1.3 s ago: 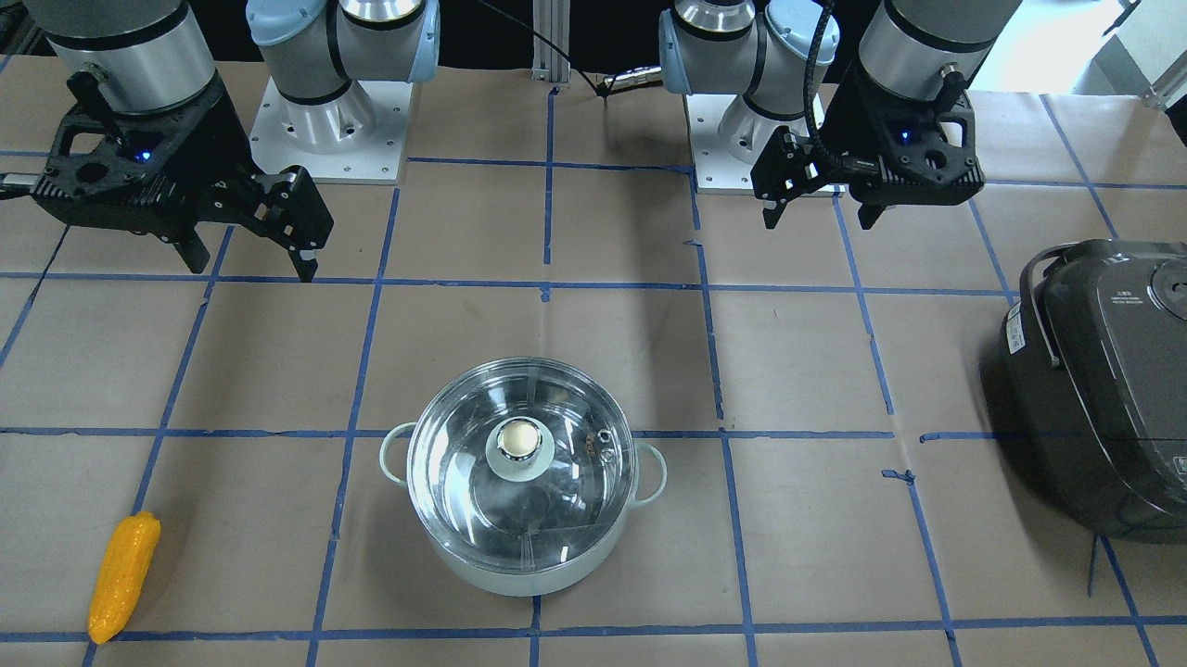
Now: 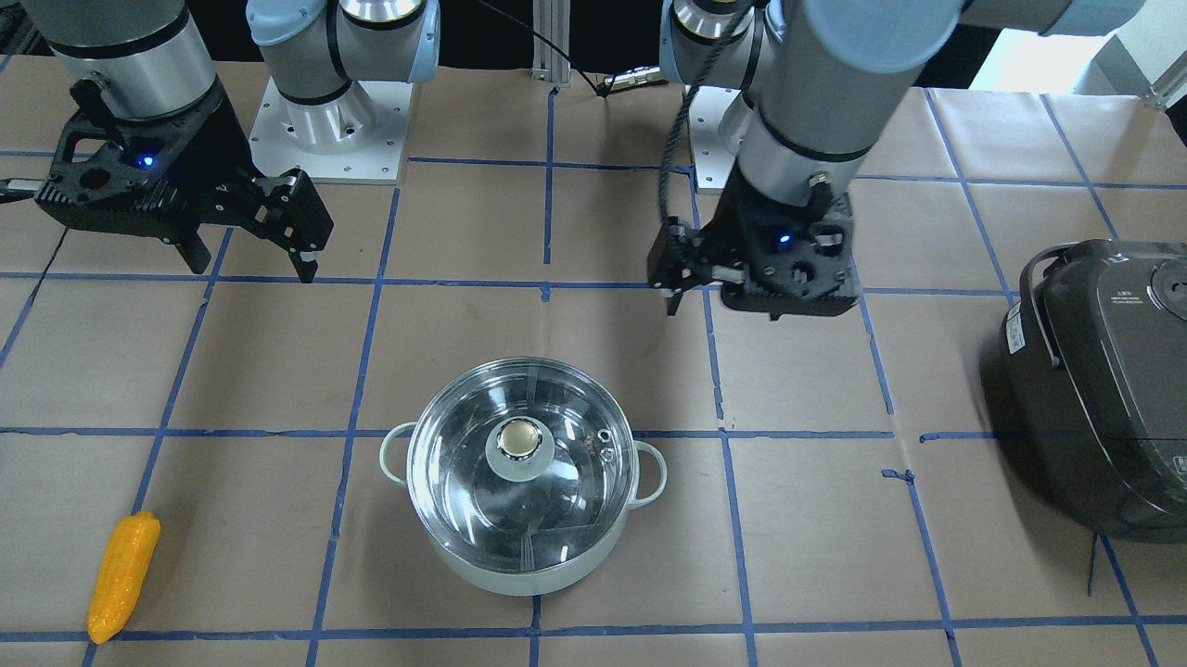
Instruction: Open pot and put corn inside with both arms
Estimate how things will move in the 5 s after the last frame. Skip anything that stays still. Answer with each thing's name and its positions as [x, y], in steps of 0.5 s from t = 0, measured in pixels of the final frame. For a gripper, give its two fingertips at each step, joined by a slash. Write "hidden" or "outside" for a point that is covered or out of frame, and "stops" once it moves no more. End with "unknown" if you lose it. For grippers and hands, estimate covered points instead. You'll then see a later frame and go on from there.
glass pot lid: [521, 461] [521, 461] [521, 461] [527, 461] [540, 459] [554, 458] [789, 458] [842, 492] [845, 531] [837, 539] [836, 539]
robot's left gripper: [770, 311]/[678, 307] [638, 393]/[547, 392] [586, 430]/[499, 433] [549, 440]/[466, 443] [533, 443]/[479, 444] [571, 430]/[522, 430] [840, 430]/[789, 427] [911, 480]/[868, 475] [874, 520]/[837, 515] [885, 521]/[826, 515] [901, 469]/[823, 464]
robot's right gripper: [307, 276]/[208, 267] [306, 276]/[208, 267] [306, 276]/[207, 267] [305, 277]/[207, 268] [305, 277]/[206, 268] [304, 277]/[206, 268] [304, 277]/[206, 268] [283, 290]/[187, 278] [177, 362]/[86, 346] [140, 478]/[58, 470] [158, 541]/[84, 534]

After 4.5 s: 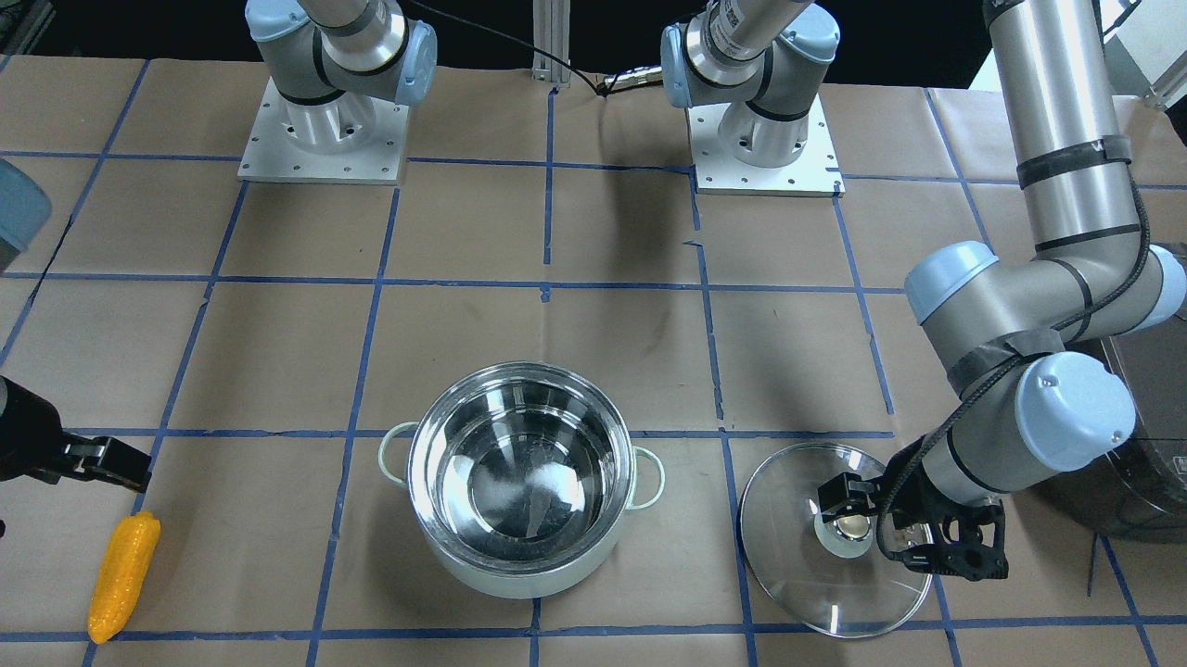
yellow corn cob: [122, 576] [122, 576] [135, 568] [155, 554] [186, 538] [378, 491] [506, 463] [522, 467] stops
robot's left gripper: [885, 521]/[826, 515] [901, 467]/[823, 462] [901, 331]/[815, 326] [891, 284]/[802, 278] [893, 273]/[803, 265] stops
robot's right gripper: [140, 479]/[59, 471] [158, 541]/[84, 534] [161, 560]/[104, 555] [146, 562]/[114, 560] [245, 503]/[205, 505] [481, 436]/[446, 442] [535, 447]/[503, 452] [541, 457]/[510, 461] [544, 444]/[485, 451] [438, 311]/[343, 315] [372, 213]/[275, 211]

